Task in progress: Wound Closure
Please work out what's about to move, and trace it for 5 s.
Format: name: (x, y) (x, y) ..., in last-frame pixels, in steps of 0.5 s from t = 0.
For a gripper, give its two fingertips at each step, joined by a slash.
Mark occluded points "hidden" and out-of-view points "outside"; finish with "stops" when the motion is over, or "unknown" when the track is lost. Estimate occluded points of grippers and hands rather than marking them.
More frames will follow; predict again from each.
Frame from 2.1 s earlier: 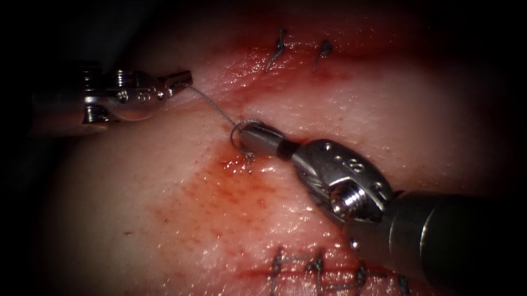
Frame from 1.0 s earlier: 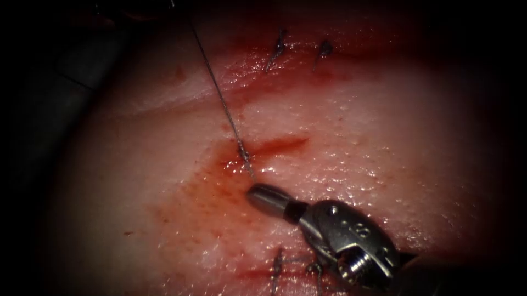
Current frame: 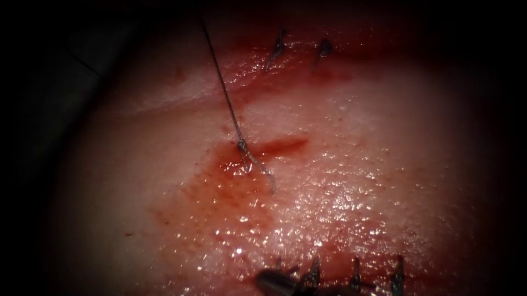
grey suture thread: (226, 95) (253, 89) (245, 84) (219, 95) (249, 98) (279, 101) (309, 104) (257, 86) (206, 67) (237, 48) (268, 32)
short thread piece: (269, 178) (269, 178) (269, 178) (269, 178) (269, 178) (269, 178) (269, 178) (269, 178) (269, 178) (264, 175) (238, 157)
left gripper: outside (207, 25)/(209, 33) (193, 16)/(197, 24) (190, 27)/(195, 38) (192, 32)/(197, 45) (193, 36)/(200, 52) (194, 40)/(202, 58) outside outside outside outside
right gripper: (261, 273)/(257, 281) (278, 210)/(262, 252) (280, 127)/(262, 173) (238, 133)/(224, 177) (221, 124)/(210, 155) (204, 114)/(197, 133) (187, 104)/(183, 112) (242, 137)/(233, 160) (298, 170)/(282, 208) (333, 180)/(329, 187) (398, 182)/(394, 189)

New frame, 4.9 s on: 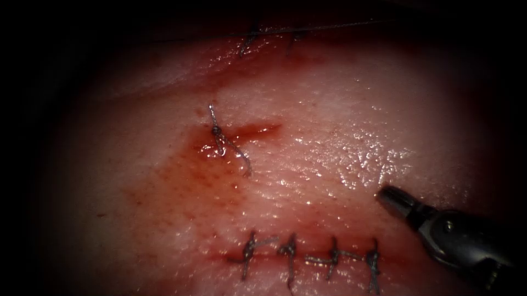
grey suture thread: (263, 34) (288, 23) (294, 68) (300, 112) (301, 148) (280, 147) (276, 148) (273, 146) (291, 134) (316, 119) (344, 101)
curved suture needle: hidden hidden hidden hidden hidden hidden hidden hidden hidden (93, 75) (132, 61)
short thread piece: (245, 162) (213, 136) (233, 150) (253, 165) (269, 177) stops
left gripper: outside outside outside outside (300, 43)/(319, 149) (165, 58)/(185, 156) (125, 55)/(135, 124) (135, 65)/(135, 121) outside outside outside
right gripper: (382, 188)/(378, 196) (462, 155)/(459, 163) (468, 162)/(458, 177) (474, 170)/(457, 190) (476, 176)/(453, 203) (460, 181)/(437, 213) (450, 194)/(424, 232) (446, 199)/(419, 239) (441, 203)/(414, 244) (435, 208)/(408, 250) (429, 210)/(403, 252)

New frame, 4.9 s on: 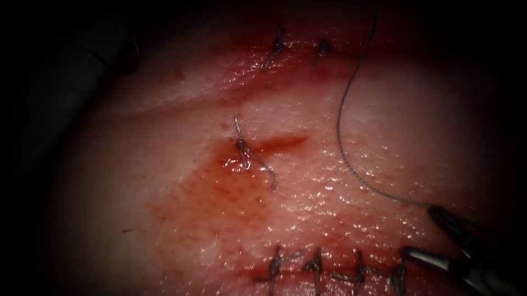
grey suture thread: (342, 103) (353, 94) (351, 103) (349, 107) stops
curved suture needle: (120, 61) (177, 63) (207, 54) stops
short thread piece: (269, 177) (269, 177) (269, 177) (269, 177) (269, 177) (271, 178) (272, 179) (272, 175) (274, 174) (276, 172) (274, 167)
left gripper: outside outside outside (268, 2)/(282, 67) (266, 82)/(280, 143) (270, 146)/(279, 199) (281, 160)/(284, 197) (284, 166)/(285, 198) (281, 152)/(284, 208) (281, 145)/(284, 212) (287, 159)/(288, 189)
right gripper: (430, 210)/(403, 252) (427, 211)/(400, 253) (468, 238)/(439, 281) (449, 206)/(424, 269) (421, 136)/(400, 202) (401, 92)/(383, 156) (388, 95)/(371, 158) (373, 101)/(359, 163) (361, 108)/(352, 168) (352, 114)/(346, 173) (351, 118)/(344, 177)

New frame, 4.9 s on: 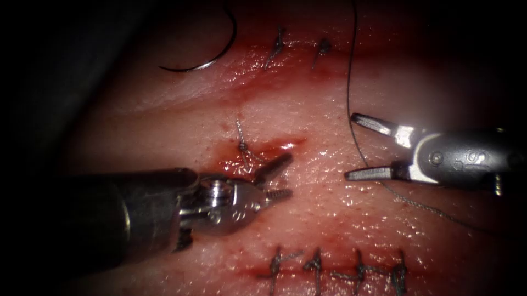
short thread piece: (274, 168) (274, 164) (262, 173) (272, 173) (271, 174) (272, 176) (266, 179) (254, 183) (249, 184) stops
left gripper: (291, 157)/(291, 193) (271, 164)/(273, 172) (260, 173)/(263, 179) (256, 172)/(259, 180) (264, 169)/(265, 190) (292, 163)/(290, 205) (284, 170)/(284, 187) (269, 176)/(271, 183) (268, 177)/(271, 185) (267, 173)/(270, 181) (266, 179)/(269, 187)
right gripper: (352, 117)/(345, 176) (343, 122)/(338, 179) (291, 131)/(292, 187) (266, 148)/(271, 201) (267, 153)/(274, 204) (316, 147)/(321, 202) (311, 146)/(317, 201) (291, 145)/(297, 197) (233, 148)/(240, 196) (206, 151)/(218, 195) (193, 156)/(204, 192)

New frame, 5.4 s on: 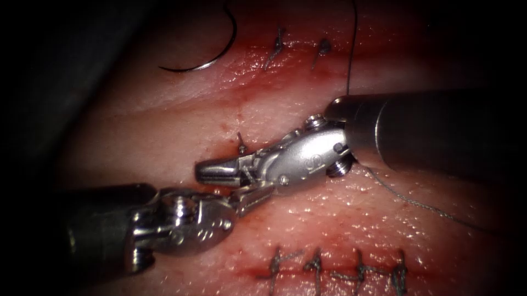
grey suture thread: (348, 107) (348, 107) (350, 107) (346, 107) (344, 109) (345, 109) (347, 108) (348, 107) (344, 108) (336, 110) (337, 114)
curved suture needle: (210, 51) (210, 51) (210, 51) (209, 52) (206, 54) (207, 54) (208, 53) (209, 52) (209, 52) (207, 54) (228, 74)
short thread piece: (253, 185) (242, 189) (151, 192) (121, 166) (90, 179) (80, 185) (76, 182) (75, 178) (75, 177) (74, 176) hidden
left gripper: (271, 187)/(273, 193) (263, 187)/(267, 194) (168, 190)/(176, 213) (122, 163)/(149, 239) (91, 177)/(116, 247) outside (107, 97)/(128, 158) (145, 71)/(165, 124) (184, 52)/(199, 89) (189, 72)/(193, 87) (209, 102)/(212, 112)
right gripper: (196, 168)/(197, 178) (192, 146)/(198, 198) (286, 119)/(281, 174) (332, 101)/(321, 159) (332, 103)/(321, 162) (333, 107)/(322, 167) (334, 111)/(324, 171) (339, 114)/(329, 174) (342, 117)/(333, 178) (337, 121)/(329, 182) (325, 113)/(314, 165)

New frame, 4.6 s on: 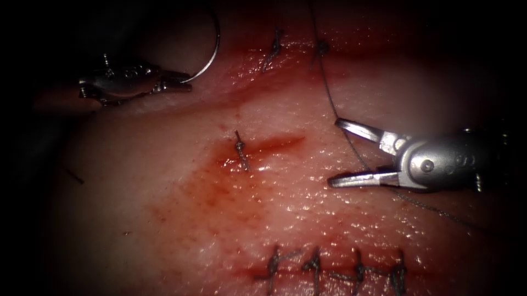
curved suture needle: (207, 54) (233, 79) (260, 104) (285, 119) (308, 128) (302, 127) (288, 140) (276, 148) (265, 155) (260, 152) (265, 141)
left gripper: (189, 76)/(192, 86) (214, 109)/(218, 119) (238, 141)/(243, 151) (243, 145)/(259, 180) (235, 130)/(268, 207) (238, 105)/(269, 196) (276, 114)/(284, 184) (286, 124)/(289, 170) (286, 132)/(290, 155) (287, 133)/(288, 142) (280, 123)/(288, 145)
right gripper: (336, 122)/(329, 183) (322, 110)/(310, 160) (309, 99)/(292, 138) (300, 87)/(285, 115) (295, 75)/(288, 90) (284, 66)/(283, 84) (270, 79)/(272, 100) (263, 80)/(268, 117) (258, 76)/(266, 133) (263, 62)/(255, 125) (267, 57)/(252, 105)

